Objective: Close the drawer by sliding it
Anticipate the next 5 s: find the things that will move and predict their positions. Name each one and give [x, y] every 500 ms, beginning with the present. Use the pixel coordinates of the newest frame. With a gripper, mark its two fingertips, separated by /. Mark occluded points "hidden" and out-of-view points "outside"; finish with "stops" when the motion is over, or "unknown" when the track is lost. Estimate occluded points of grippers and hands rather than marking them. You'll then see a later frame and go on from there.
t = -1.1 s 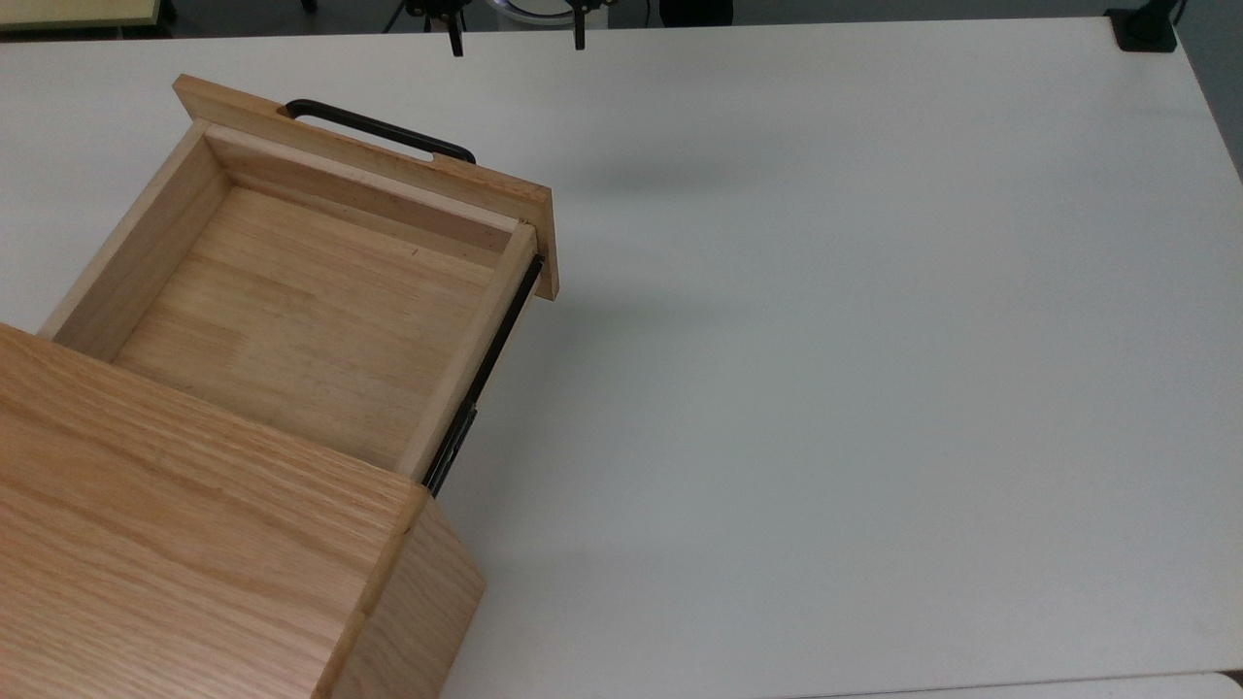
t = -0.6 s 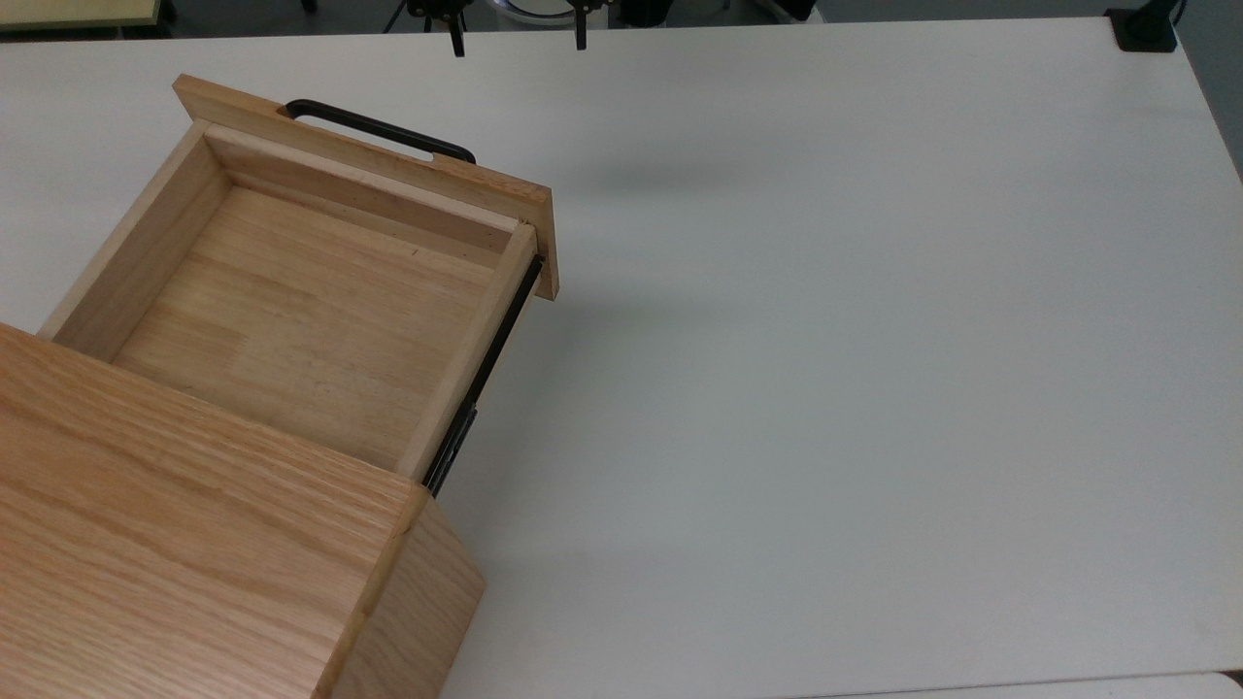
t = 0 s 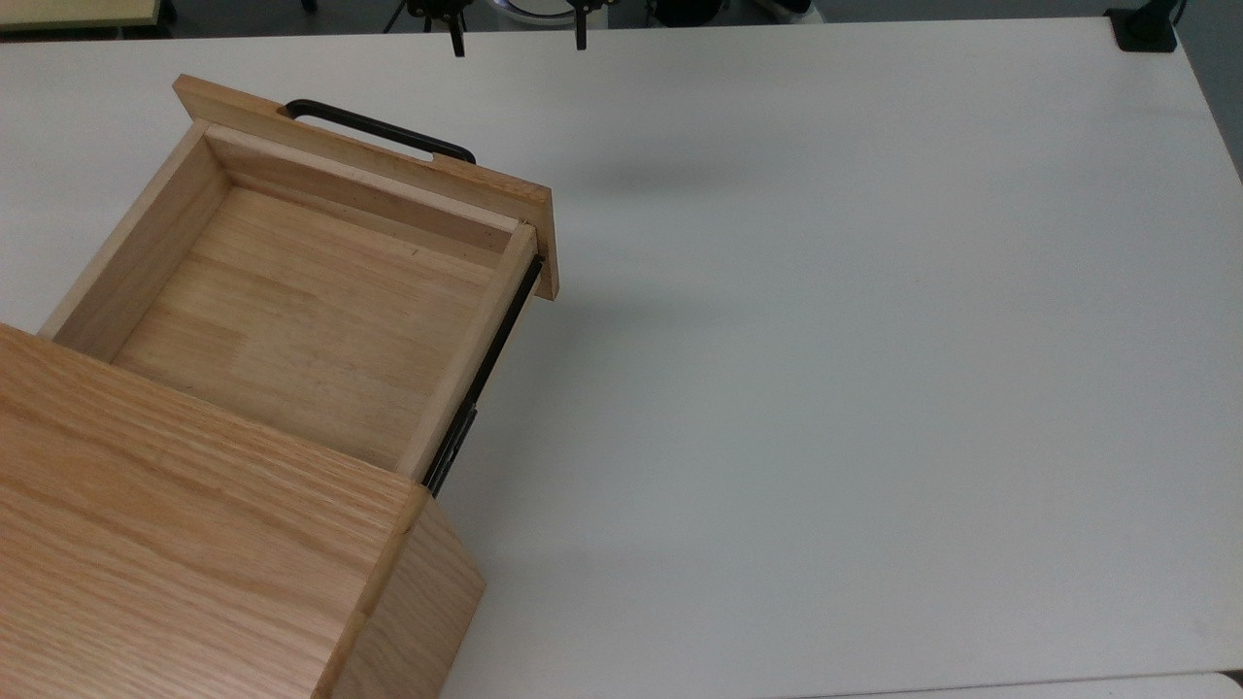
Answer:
wooden drawer with black handle: [303, 287] [303, 287] [303, 287] [303, 287] [298, 296] [285, 318] [242, 391] [191, 478] [152, 546] [145, 558] [144, 561]
black robot gripper: [460, 54]/[581, 49] [433, 50]/[552, 47] [395, 44]/[513, 45] [406, 76]/[474, 87] [417, 130]/[440, 137] [396, 174]/[406, 177] [338, 243]/[348, 247] [286, 322]/[298, 326] [238, 377]/[250, 381] [223, 369]/[236, 373] [300, 235]/[312, 239]

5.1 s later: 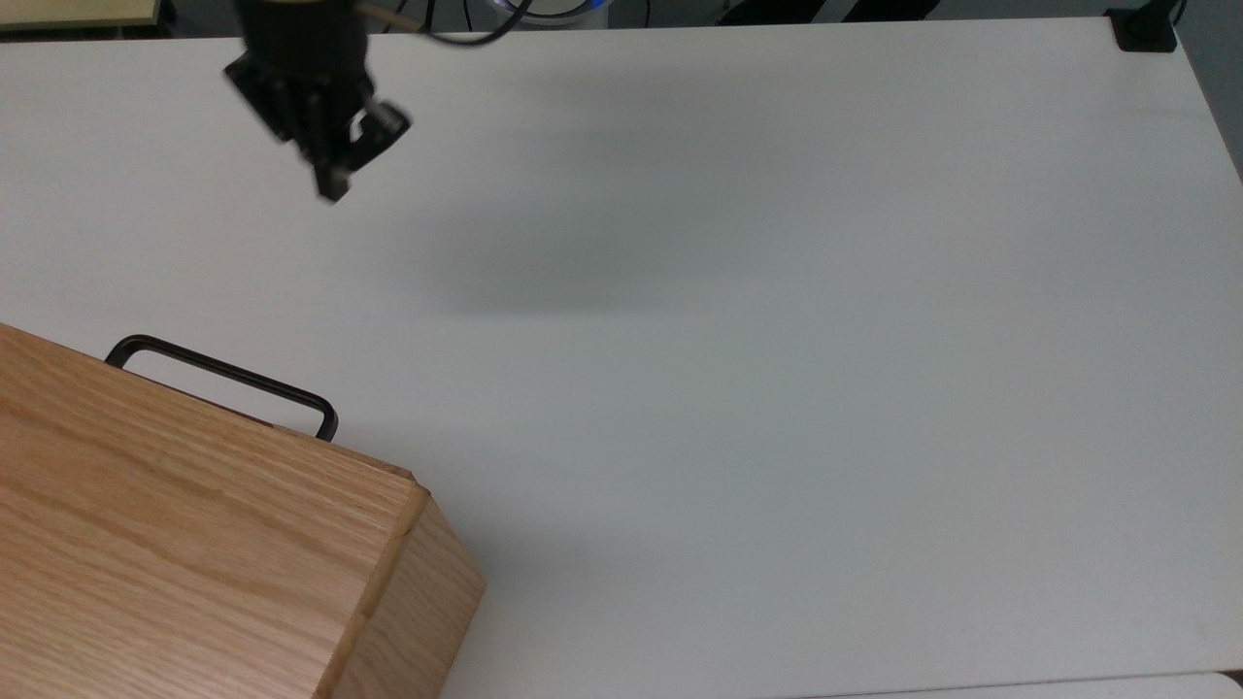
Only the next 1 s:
black robot gripper: [324, 196]/[336, 200] [430, 88]/[476, 104] [451, 35]/[571, 58]

